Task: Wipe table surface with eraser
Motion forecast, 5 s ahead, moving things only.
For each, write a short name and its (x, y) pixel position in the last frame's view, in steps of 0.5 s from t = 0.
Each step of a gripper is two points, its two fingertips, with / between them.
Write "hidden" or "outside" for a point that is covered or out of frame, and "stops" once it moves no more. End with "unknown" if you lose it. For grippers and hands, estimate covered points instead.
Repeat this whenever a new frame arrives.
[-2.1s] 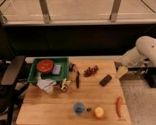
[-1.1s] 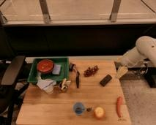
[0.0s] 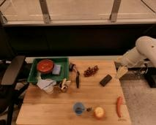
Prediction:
robot's right gripper: (115, 79)/(114, 64) (110, 79)/(104, 64) (109, 76)/(102, 62) (112, 76)/(106, 61) (113, 77)/(107, 63) (115, 84)/(107, 70) (114, 88)/(106, 75) (112, 86)/(104, 74) (108, 84)/(105, 78) (110, 79)/(109, 78) (110, 81)/(110, 80)

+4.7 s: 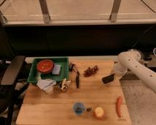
black rectangular eraser: (108, 79) (106, 80) (103, 82) (99, 84) (96, 83) (98, 81) (101, 81) (103, 83) (103, 88) (95, 87) (91, 85)
robot's right gripper: (111, 79)/(111, 78) (108, 82)/(108, 81) (106, 82)/(105, 81) (101, 83)/(100, 82) (98, 83)/(97, 82) (100, 81)/(100, 80) (105, 82)/(105, 81) (106, 84)/(105, 83) (106, 90)/(105, 89) (98, 88)/(97, 88) (93, 87)/(93, 86)

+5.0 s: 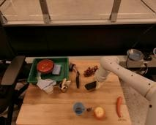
black rectangular eraser: (91, 85) (92, 83) (93, 83) (98, 84) (100, 86) (98, 88) (97, 89) (95, 88) (93, 86) (95, 83) (101, 83)
robot's right gripper: (93, 87)/(93, 86) (94, 84)/(94, 83) (96, 84)/(96, 83) (102, 86)/(102, 85) (103, 86)/(103, 85) (101, 90)/(100, 89) (100, 91)/(99, 90) (96, 87)/(95, 87) (97, 88)/(96, 87) (96, 84)/(96, 83) (106, 82)/(105, 81)

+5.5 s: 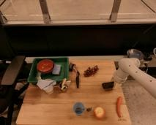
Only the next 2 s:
black rectangular eraser: (108, 85) (104, 89) (96, 89) (95, 85) (102, 81)
robot's right gripper: (111, 87)/(111, 86) (108, 91)/(107, 90) (97, 90)/(97, 89) (98, 84)/(97, 84) (105, 82)/(105, 81)

